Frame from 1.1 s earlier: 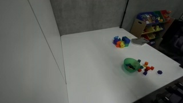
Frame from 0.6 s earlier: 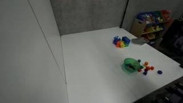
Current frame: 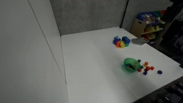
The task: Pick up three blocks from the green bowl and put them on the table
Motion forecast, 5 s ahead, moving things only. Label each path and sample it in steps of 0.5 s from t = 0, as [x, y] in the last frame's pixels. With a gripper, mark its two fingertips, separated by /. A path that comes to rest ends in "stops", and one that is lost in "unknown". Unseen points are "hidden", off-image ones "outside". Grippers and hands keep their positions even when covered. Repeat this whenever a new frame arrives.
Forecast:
yellow block: [131, 69] [131, 69] [131, 69] [131, 69] [131, 69] hidden hidden hidden hidden [136, 61] [143, 60]
dark hexagonal block: [133, 68] [133, 68] [133, 68] [133, 68] [133, 68] [133, 68] [134, 68] [135, 67] [136, 64] [140, 60] [148, 59]
dark hexagonal block: [130, 66] [130, 66] [130, 66] [130, 66] [130, 66] [130, 66] [131, 66] [131, 66] [131, 63] [135, 58] [142, 57]
gripper: [170, 23]/[162, 28] [156, 36]/[149, 41] [146, 47]/[140, 52] [140, 56]/[135, 61] [138, 60]/[133, 65] [136, 63]/[132, 68] [135, 65]/[131, 69] [134, 66]/[131, 69] [134, 63]/[132, 66] [138, 57]/[135, 60] [146, 55]/[143, 57]

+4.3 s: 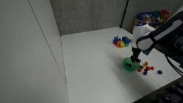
yellow block: [134, 61] [141, 60] [148, 59] [155, 59] [155, 61] [155, 63] [151, 65] stops
dark hexagonal block: [138, 60] [145, 59] [153, 59] [159, 58] [160, 61] [160, 63] [160, 68] [160, 69] stops
dark hexagonal block: [133, 59] [140, 57] [147, 56] [153, 56] [154, 58] [154, 60] [154, 61] stops
gripper: [137, 59]/[134, 62] [143, 55]/[140, 58] [152, 55]/[149, 57] [160, 58]/[156, 60] [163, 60]/[159, 62] [159, 62]/[155, 63] [158, 62]/[153, 64] [158, 58]/[151, 60] [159, 50]/[152, 54] [168, 42]/[161, 47] [173, 33]/[166, 38]

